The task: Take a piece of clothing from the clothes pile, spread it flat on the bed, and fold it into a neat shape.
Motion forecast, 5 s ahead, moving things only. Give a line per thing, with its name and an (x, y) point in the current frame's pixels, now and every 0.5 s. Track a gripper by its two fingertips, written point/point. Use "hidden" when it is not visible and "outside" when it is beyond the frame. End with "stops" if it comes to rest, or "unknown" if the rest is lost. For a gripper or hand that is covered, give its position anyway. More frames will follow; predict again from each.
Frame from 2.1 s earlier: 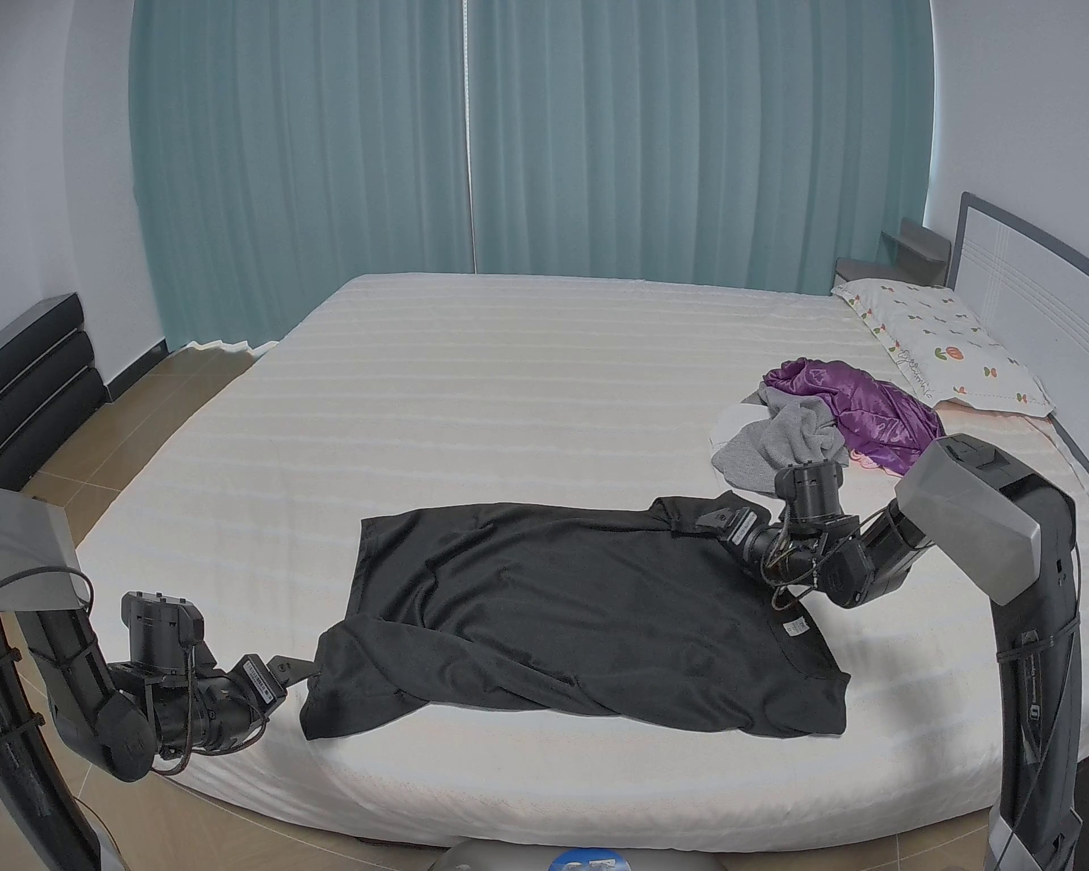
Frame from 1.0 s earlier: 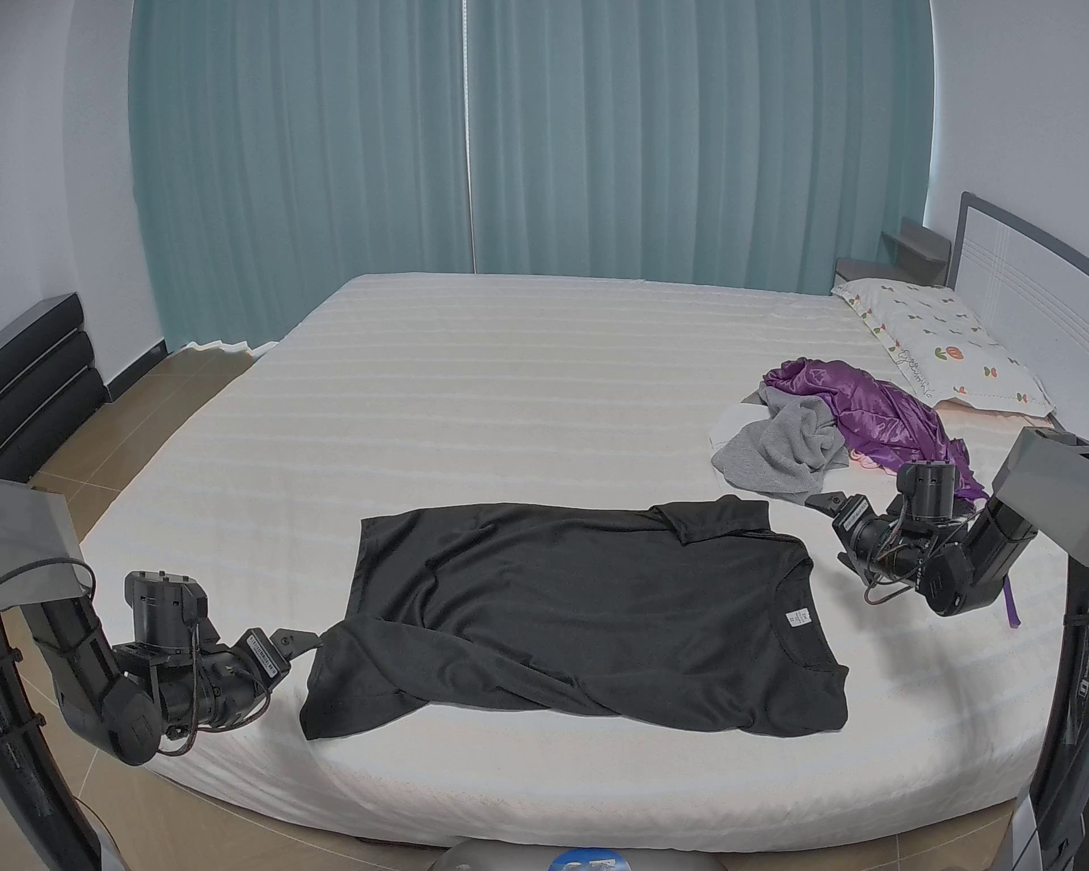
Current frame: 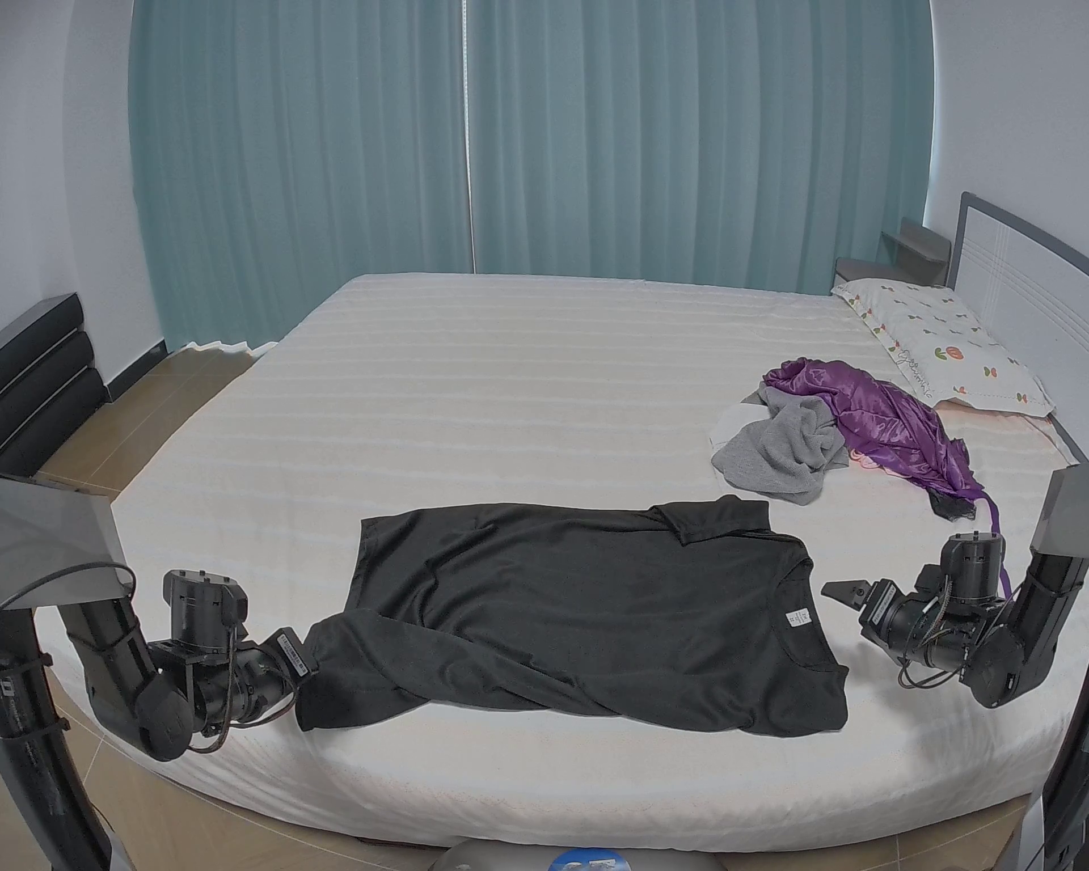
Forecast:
black T-shirt: (584, 618) (578, 614) (577, 612) (577, 606) (576, 589) (573, 582) (570, 583) (567, 583) (573, 595) (581, 610) (587, 624)
robot's left gripper: (308, 661)/(311, 659) (282, 611)/(285, 608) (273, 596)/(276, 593) (272, 595)/(275, 592) (276, 591)/(279, 588) (287, 598)/(289, 595) (289, 603)/(292, 600) (289, 606)/(292, 603) (288, 609)/(291, 606) (281, 618)/(284, 616) (266, 641)/(269, 639)
robot's right gripper: (826, 590)/(864, 630) (826, 638)/(866, 672) (821, 666)/(855, 691) (832, 632)/(834, 634) (826, 533)/(828, 536) (798, 497)/(819, 521) (791, 539)/(827, 581) (751, 598)/(792, 635) (779, 615)/(781, 618) (844, 645)/(846, 647) (872, 684)/(874, 685)

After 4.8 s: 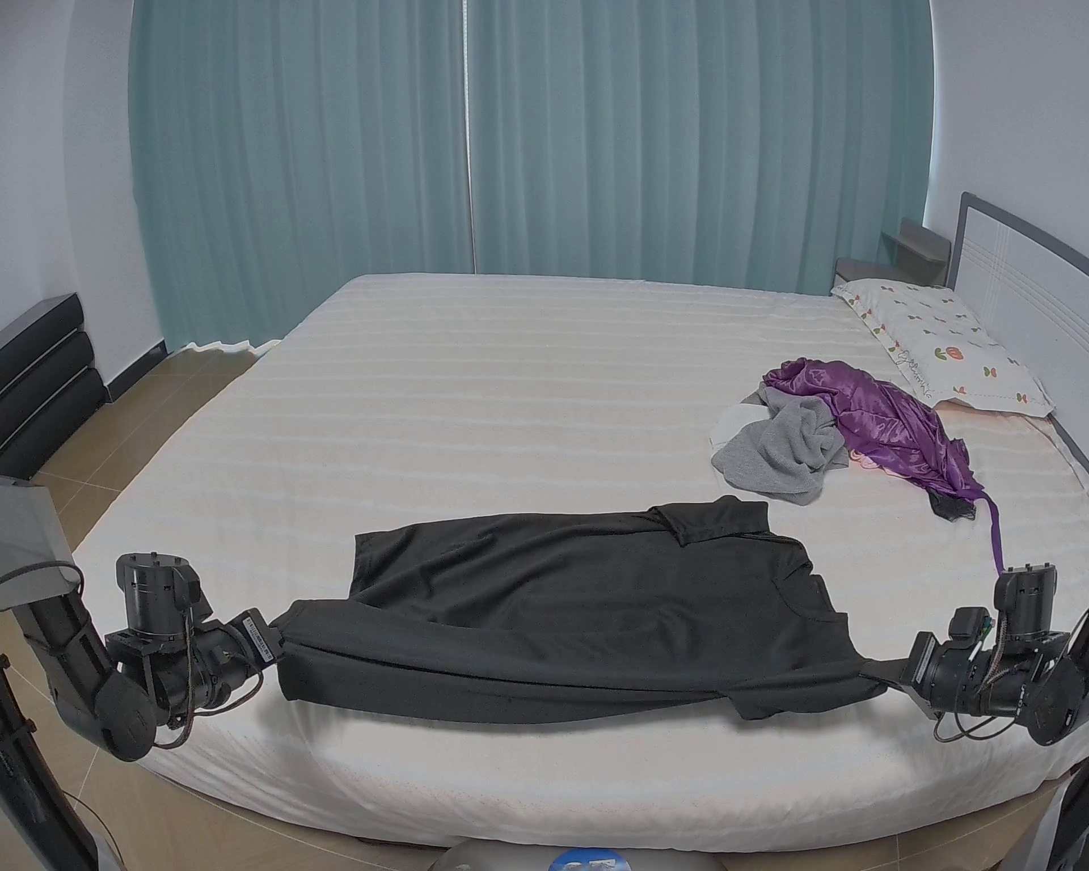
black T-shirt: (585, 619) (590, 638) (596, 659) stops
robot's left gripper: (271, 634)/(275, 632) (263, 657)/(266, 655) (248, 697)/(301, 674) (279, 694)/(341, 668) (333, 745)/(400, 734) (338, 752)/(407, 759) (340, 756)/(409, 762) (339, 756)/(407, 762) (325, 762)/(394, 772) stops
robot's right gripper: (866, 670)/(868, 672) (877, 701)/(879, 702) (856, 734)/(893, 750) (855, 694)/(896, 718) stops

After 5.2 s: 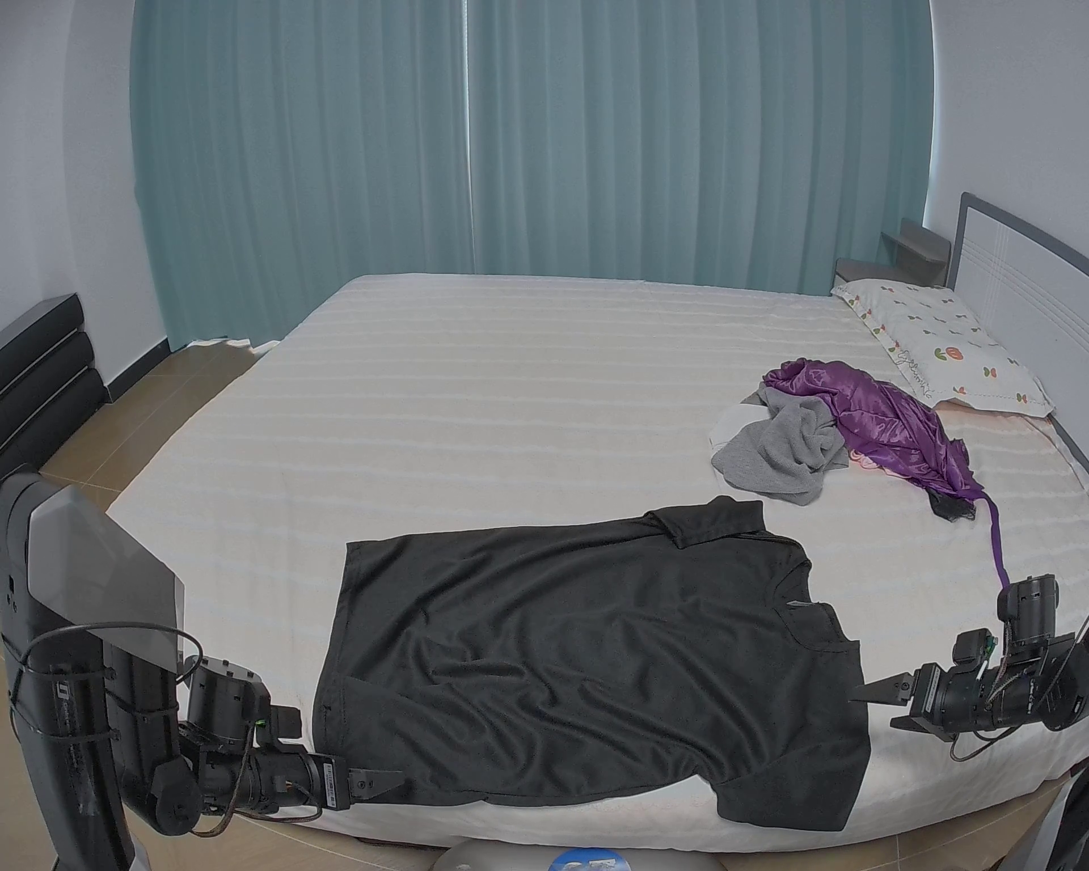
black T-shirt: (599, 667) (599, 667) (599, 667) (599, 657) (599, 652) (599, 652) (589, 632) (569, 604) (556, 544) (551, 450) (553, 476)
robot's left gripper: (332, 765)/(400, 774) (360, 763)/(364, 764) (350, 745)/(354, 745) (298, 682)/(302, 681) (281, 651)/(285, 650) (281, 651)/(285, 650) (271, 613)/(274, 612) (261, 537)/(264, 535) (270, 460)/(273, 457) (244, 332)/(247, 329) (254, 371)/(256, 368)
robot's right gripper: (854, 696)/(894, 722) (854, 697)/(894, 723) (855, 695)/(895, 722) (853, 694)/(894, 721) (832, 712)/(875, 737) (826, 719)/(853, 734) (861, 674)/(863, 676) (879, 583)/(880, 586) (873, 498)/(874, 501) (877, 346)/(878, 349) (866, 414)/(866, 417)

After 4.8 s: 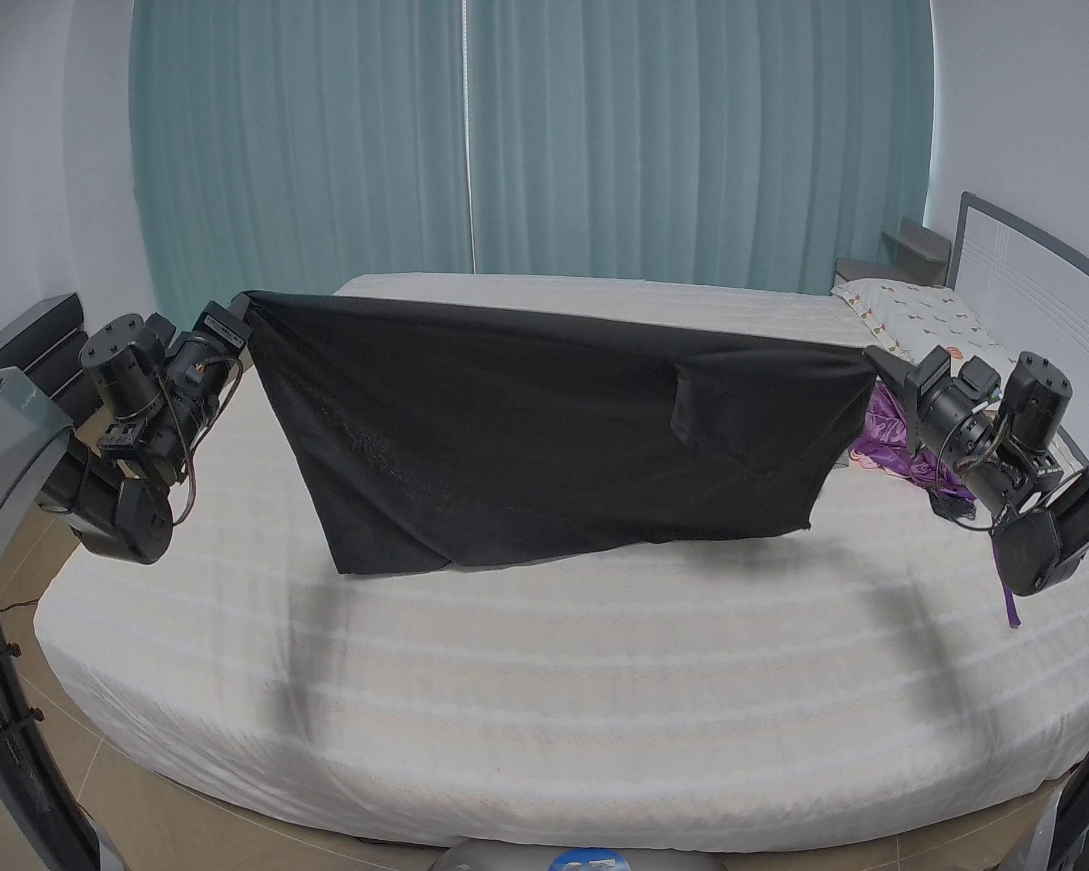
black T-shirt: (544, 432) (565, 541) (589, 589) (597, 627) (597, 646) (593, 663) (589, 675) (587, 678) (595, 678) (606, 681) (614, 695)
robot's left gripper: (239, 305)/(241, 302) (256, 455)/(258, 453) (249, 544)/(252, 542) (246, 619)/(249, 618) (255, 685)/(259, 684) (269, 707)/(273, 707) (280, 730)/(295, 730) (251, 714)/(311, 700) (250, 693)/(299, 660) (251, 689)/(298, 653) (255, 668)/(298, 625)
robot's right gripper: (871, 356)/(871, 360) (869, 502)/(870, 505) (886, 592)/(887, 595) (899, 652)/(901, 654) (900, 694)/(903, 696) (874, 725)/(876, 726) (858, 735)/(864, 737) (836, 655)/(883, 679) (827, 637)/(862, 678) stops

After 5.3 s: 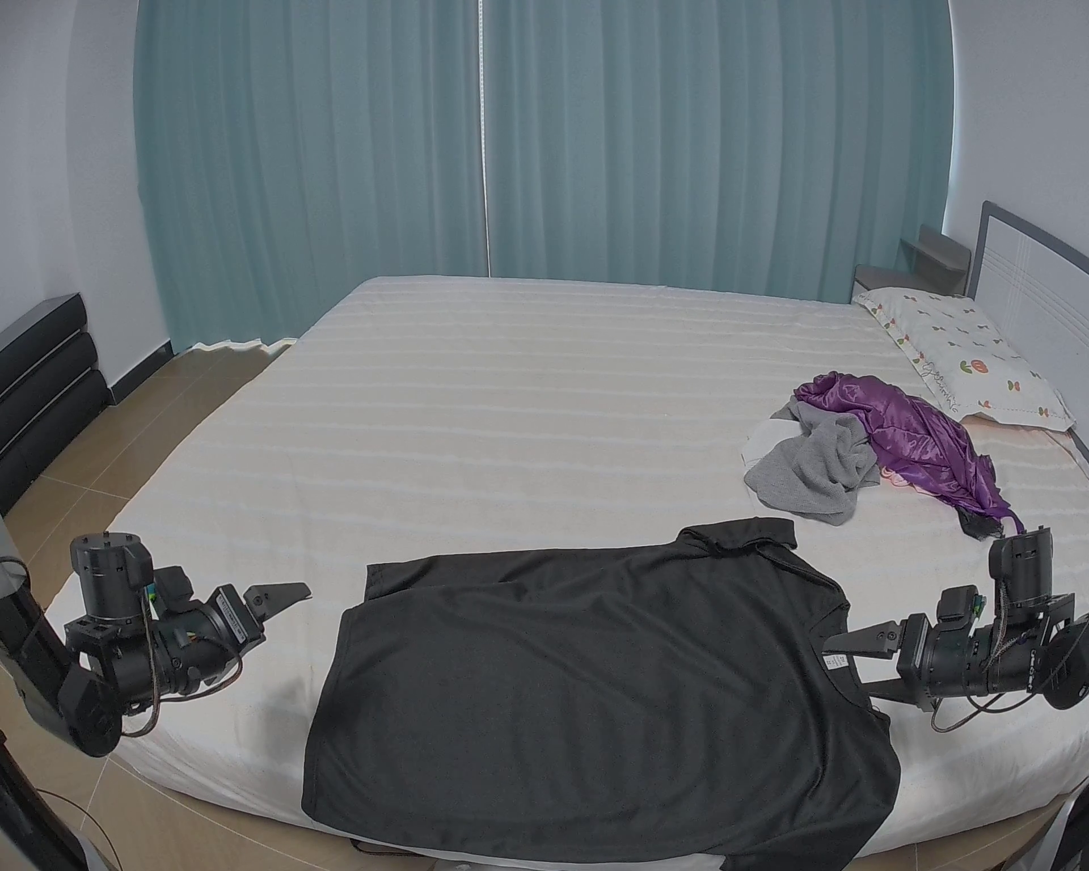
robot's left gripper: (262, 634)/(306, 590) (302, 566)/(348, 523) (346, 551)/(395, 512) (360, 573)/(410, 537) (380, 556)/(388, 551) (365, 525)/(367, 522) (355, 469)/(358, 466) (358, 466)/(361, 463) (359, 477)/(362, 474) stops
robot's right gripper: (827, 648)/(862, 688) (823, 647)/(858, 687) (823, 629)/(855, 677) (821, 636)/(853, 684) (818, 641)/(851, 688) (814, 613)/(845, 659) (783, 529)/(820, 572) (713, 548)/(756, 586) (731, 517)/(773, 555) (787, 489)/(822, 528) (773, 507)/(811, 539)

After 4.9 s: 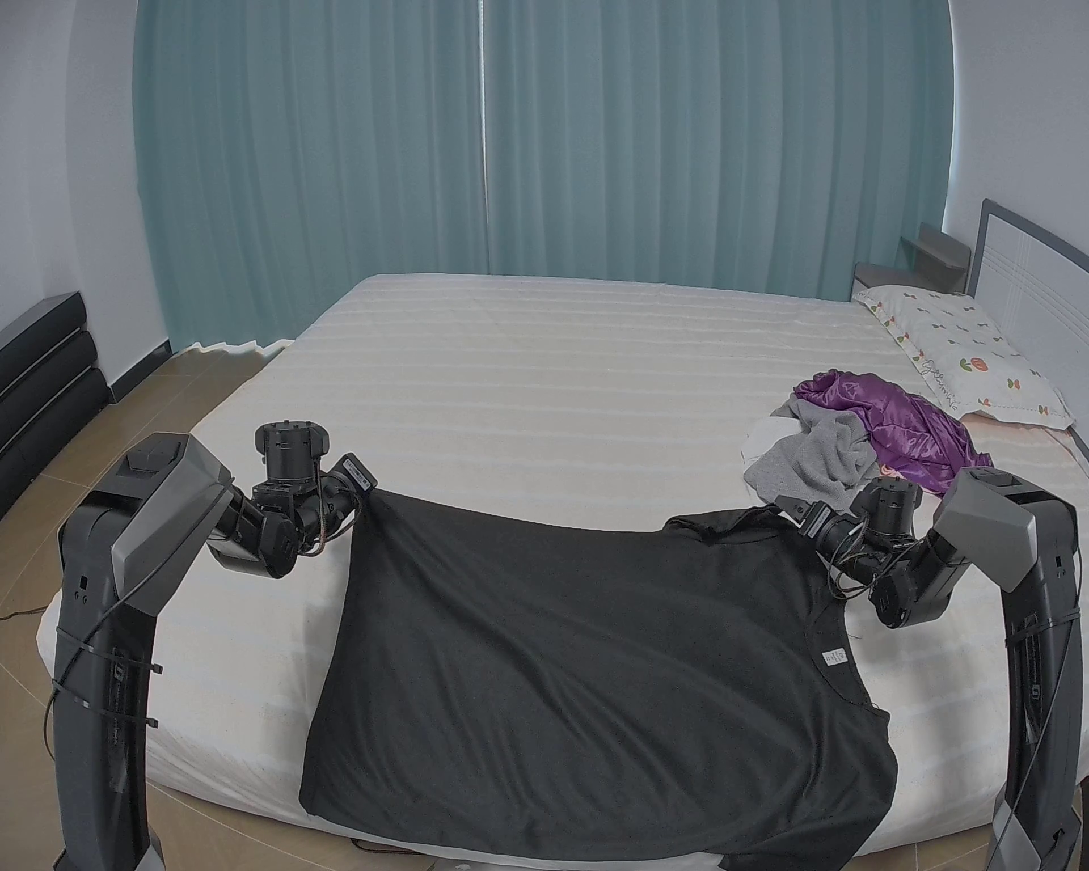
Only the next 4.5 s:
black T-shirt: (601, 691) (601, 691) (599, 679) (596, 648) (594, 645) (594, 658) (595, 667) stops
robot's left gripper: (359, 482)/(361, 479) (358, 484)/(361, 481) (351, 476)/(354, 473) (341, 448)/(343, 445) (343, 444)/(346, 441) (354, 470)/(356, 467) (359, 490)/(368, 481) (332, 504)/(376, 462) (294, 556)/(342, 508) (286, 645)/(335, 593)
robot's right gripper: (778, 503)/(815, 536) (778, 519)/(797, 533) (796, 495)/(799, 497) (813, 445)/(815, 447) (809, 441)/(811, 443) (799, 468)/(801, 470) (779, 483)/(802, 500) (791, 470)/(827, 507) (827, 522)/(860, 567) (840, 610)/(867, 659)

